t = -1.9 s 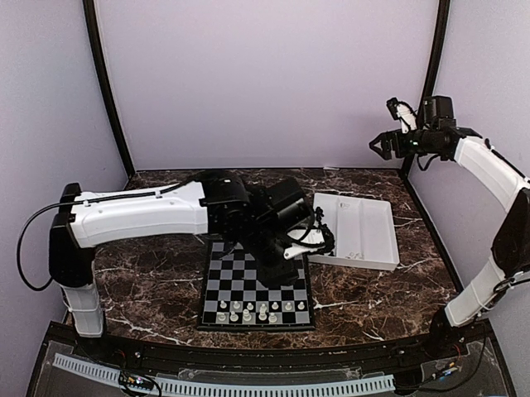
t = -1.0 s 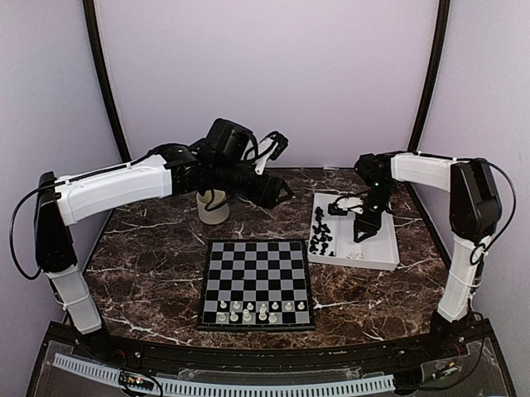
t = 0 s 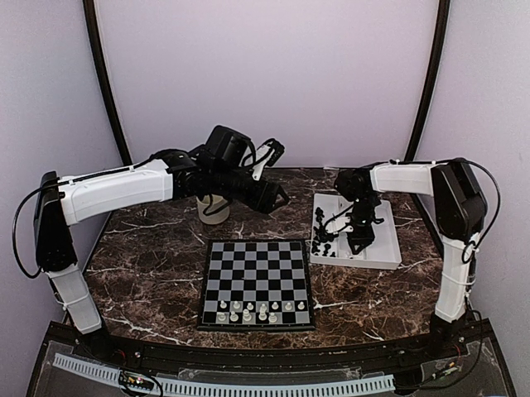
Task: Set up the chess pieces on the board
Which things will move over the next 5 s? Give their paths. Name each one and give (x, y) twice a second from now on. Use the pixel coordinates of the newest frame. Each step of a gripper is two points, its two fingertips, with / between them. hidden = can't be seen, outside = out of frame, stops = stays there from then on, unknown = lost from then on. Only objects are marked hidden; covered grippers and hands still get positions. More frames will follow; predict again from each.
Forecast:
white chess knight: (359, 254) (359, 251) (359, 252) (360, 253) hidden hidden (360, 246) (334, 212) (315, 197) (308, 198) (301, 199)
white chess rook: (342, 204) (342, 204) (342, 204) (343, 205) hidden hidden hidden (354, 215) stops
robot's left gripper: (270, 190)/(287, 200) (270, 189)/(287, 199) (270, 191)/(287, 200) (268, 196)/(285, 204) (266, 200)/(283, 208) (265, 202)/(282, 210) (268, 201)/(285, 208) (280, 195)/(293, 192) (296, 190)/(304, 185) (300, 191)/(304, 189) (300, 193)/(301, 192)
robot's right gripper: (356, 253)/(355, 245) (353, 243)/(353, 236) (355, 248)/(356, 240) (360, 255)/(362, 246) (363, 260)/(366, 250) (367, 261)/(369, 255) (362, 246)/(363, 242) (334, 211)/(335, 207) (309, 199)/(310, 194) (304, 197)/(305, 192) (310, 207)/(313, 192)

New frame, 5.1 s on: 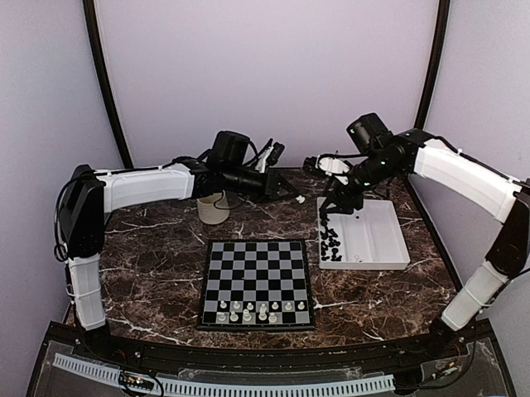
white chess knight: (300, 199) (304, 251) hidden hidden hidden hidden hidden hidden hidden hidden (287, 318)
robot's left gripper: (296, 195)/(297, 194) (301, 241)/(302, 243) (306, 300)/(306, 303) (294, 308)/(294, 311) (289, 312)/(289, 315) (289, 313)/(289, 316) (291, 313)/(292, 316) (291, 312)/(291, 319) (292, 309)/(292, 318) (291, 308)/(292, 319) (300, 269)/(304, 284)
robot's right gripper: (322, 210)/(325, 194) (366, 228)/(374, 218) (367, 218)/(377, 207) (366, 218)/(376, 207) (365, 219)/(375, 208) (365, 220)/(374, 209) (364, 222)/(373, 210) (364, 222)/(373, 210) (364, 222)/(373, 211) (364, 224)/(373, 212) (366, 205)/(373, 197)

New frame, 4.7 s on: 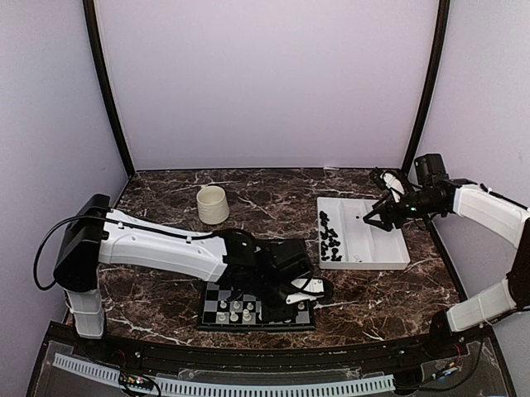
white chess rook: (357, 217) (357, 217) (357, 217) (357, 217) (357, 217) (357, 217) (357, 217) (338, 205) (319, 194) (310, 192) (307, 196)
robot's left gripper: (292, 304)/(293, 318) (291, 236)/(300, 249) (279, 211)/(291, 219) (281, 205)/(293, 213) (280, 208)/(292, 216) (281, 208)/(292, 216) (281, 207)/(293, 215) (282, 192)/(291, 190) (300, 197)/(305, 190) (304, 196)/(308, 189) (306, 195)/(308, 192)
robot's right gripper: (365, 219)/(374, 208) (362, 203)/(368, 198) (351, 212)/(358, 209) (353, 216)/(360, 213) (350, 216)/(357, 213) (353, 216)/(357, 214) (355, 217)/(358, 216) (337, 208)/(339, 205) (321, 201)/(322, 198) (312, 199)/(312, 195) (309, 201)/(309, 197)

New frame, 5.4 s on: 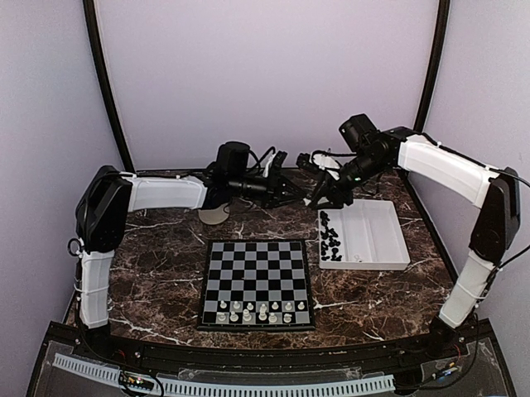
white chess rook: (306, 201) (252, 216) (218, 285) (207, 311) (209, 316) stops
robot's left gripper: (304, 197)/(305, 195) (249, 209)/(252, 210) (215, 279)/(219, 282) (205, 304)/(209, 307) (208, 309)/(212, 312) (208, 310)/(213, 314) (203, 303)/(214, 310) (213, 232)/(241, 251) (248, 197)/(274, 208) (254, 192)/(277, 201) (255, 193)/(277, 201)
robot's right gripper: (312, 207)/(314, 196) (354, 207)/(361, 200) (359, 214)/(367, 206) (360, 213)/(368, 205) (360, 213)/(368, 205) (359, 214)/(367, 206) (358, 216)/(366, 208) (358, 227)/(363, 220) (362, 252)/(363, 242) (358, 261)/(358, 251) (358, 252)/(361, 242)

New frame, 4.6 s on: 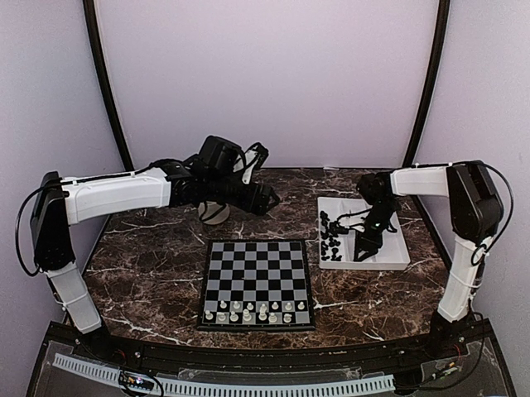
white chess pawn: (357, 258) (359, 253) (361, 250) (363, 251) (362, 251) (362, 251) (354, 243) (339, 174) (322, 146) stops
robot's left gripper: (254, 192)/(278, 201) (255, 193)/(277, 201) (255, 194)/(278, 202) (252, 202)/(274, 210) (250, 201)/(272, 208) (250, 201)/(272, 208) (251, 200)/(273, 207) (264, 158)/(283, 166) (298, 147)/(318, 159) (303, 142)/(322, 153) (313, 141)/(324, 148)
robot's right gripper: (357, 261)/(358, 251) (358, 250)/(361, 240) (357, 248)/(360, 238) (364, 250)/(363, 241) (364, 250)/(362, 242) (364, 254)/(362, 246) (355, 243)/(355, 239) (338, 168)/(339, 170) (326, 138)/(325, 142) stops

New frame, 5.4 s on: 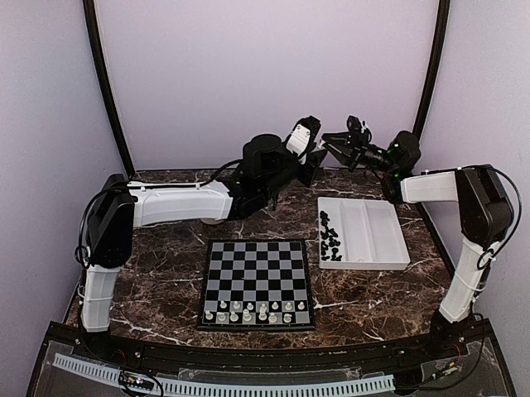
white chess pawn: (321, 144) (321, 144) (322, 143) (324, 146) (289, 173) (237, 254) (224, 279) (226, 287) stops
robot's left gripper: (316, 146)/(326, 153) (318, 149)/(326, 154) (319, 145)/(326, 149) (319, 149)/(323, 151) (287, 172)/(291, 173) (230, 256)/(233, 256) (216, 283)/(220, 283) (218, 288)/(223, 288) (220, 278)/(231, 278) (228, 265)/(237, 273) (224, 276)/(233, 285)
robot's right gripper: (323, 138)/(322, 142) (323, 138)/(322, 141) (323, 138)/(322, 141) (325, 138)/(322, 147) (357, 139)/(358, 145) (356, 154)/(359, 158) (355, 158)/(358, 163) stops

